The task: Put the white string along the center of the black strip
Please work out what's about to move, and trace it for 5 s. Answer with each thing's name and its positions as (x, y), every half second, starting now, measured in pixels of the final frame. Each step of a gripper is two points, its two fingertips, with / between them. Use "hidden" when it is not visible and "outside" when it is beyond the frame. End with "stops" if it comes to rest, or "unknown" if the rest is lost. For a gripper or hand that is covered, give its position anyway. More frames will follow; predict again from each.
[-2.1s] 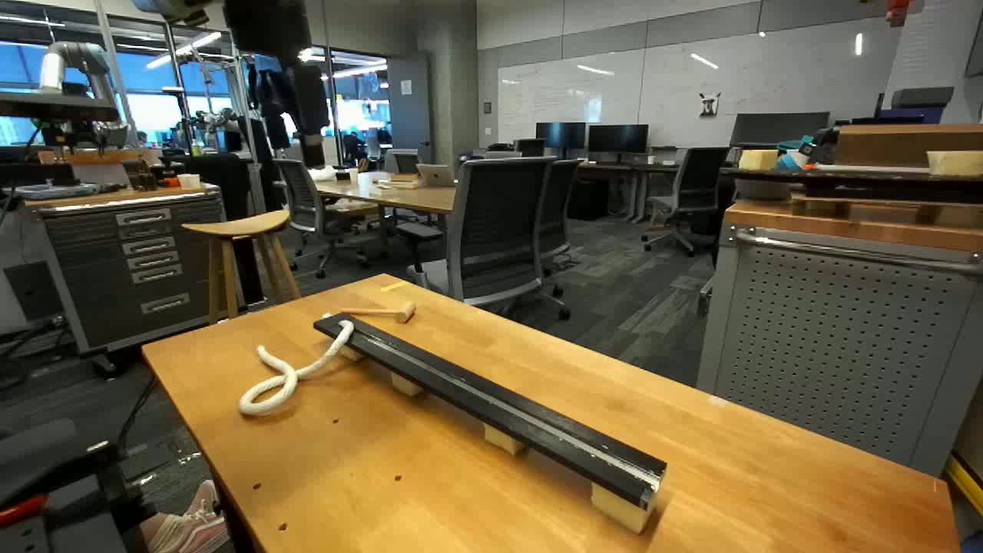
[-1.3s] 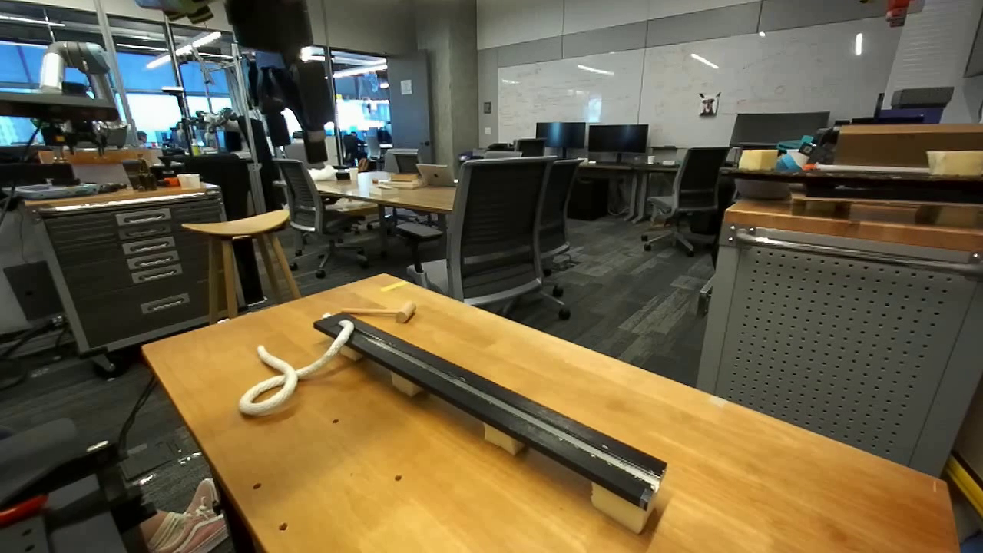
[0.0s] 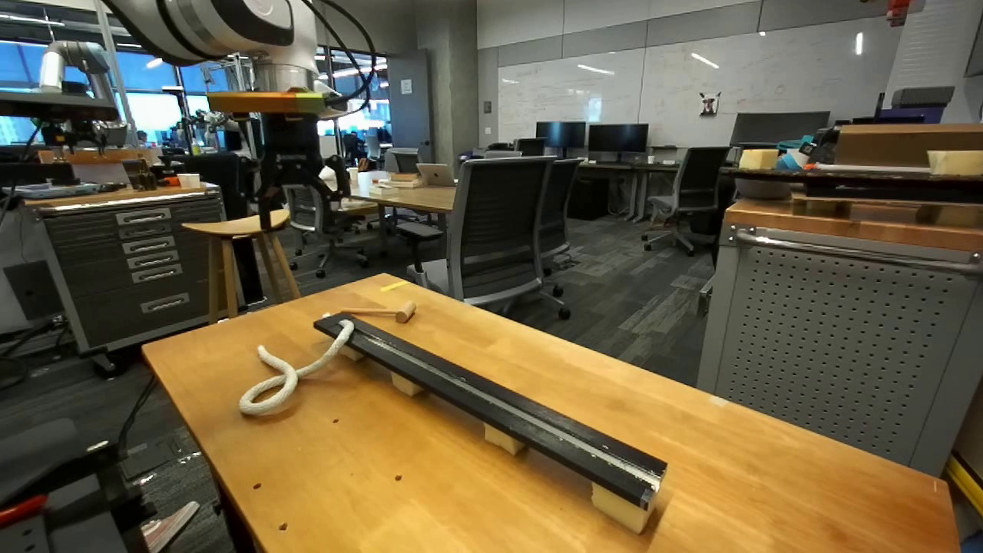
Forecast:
gripper: (330, 227)/(271, 230) (330, 242)/(270, 247) (331, 243)/(270, 248) (310, 268)/(254, 273) (289, 306)/(237, 311) (295, 332)/(245, 336) (299, 339)/(249, 344) (295, 348)/(245, 352) (291, 358)/(250, 361) (281, 360)/(269, 361) (291, 357)/(284, 357)

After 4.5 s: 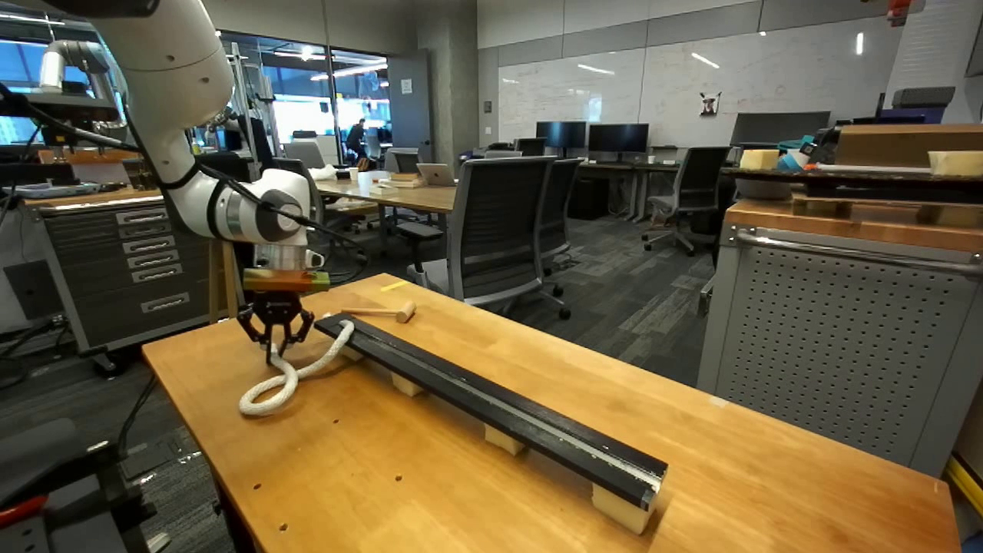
white string: (289, 373) (292, 372) (294, 370) (300, 368) (318, 368) (331, 366) (334, 366) (356, 371) (406, 374) (449, 370) (478, 362)
gripper: (280, 360)/(270, 361) (293, 357)/(286, 356) (317, 339)/(310, 338) (332, 316)/(326, 314) (367, 315)/(363, 312) (387, 313)/(383, 309) (385, 315)/(382, 310) (411, 331)/(408, 326) (485, 331)/(483, 325) (531, 353)/(531, 346) (575, 359)/(577, 352)

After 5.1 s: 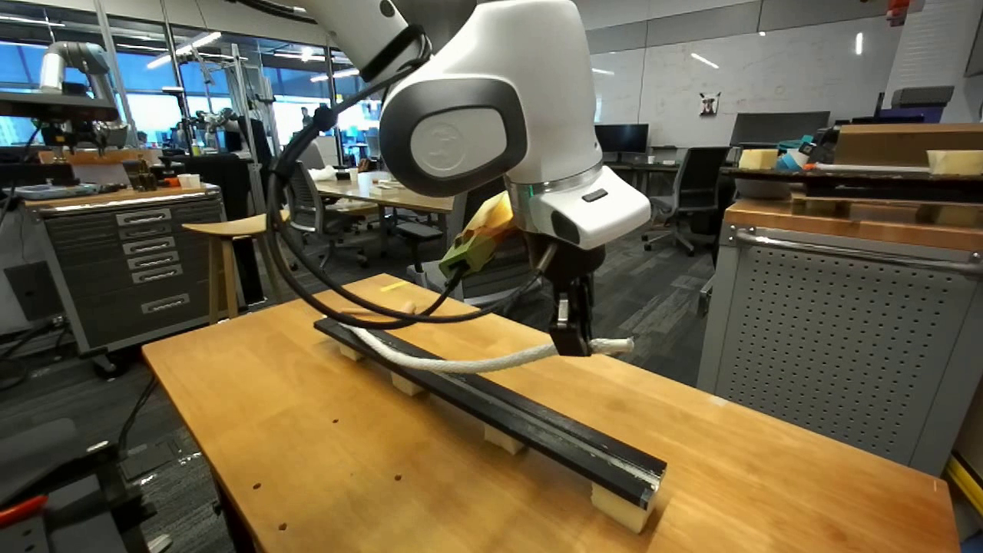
white string: (482, 361) (474, 384) (468, 403) (477, 399) stops
gripper: (583, 358)/(584, 351) (582, 370)/(583, 362) (566, 410)/(568, 402) (588, 446)/(591, 437) (592, 444)/(596, 437) (598, 448)/(601, 441) (599, 460)/(602, 453) (599, 470)/(603, 464) (600, 466)/(604, 460) (601, 467)/(621, 438) (602, 462)/(631, 419)

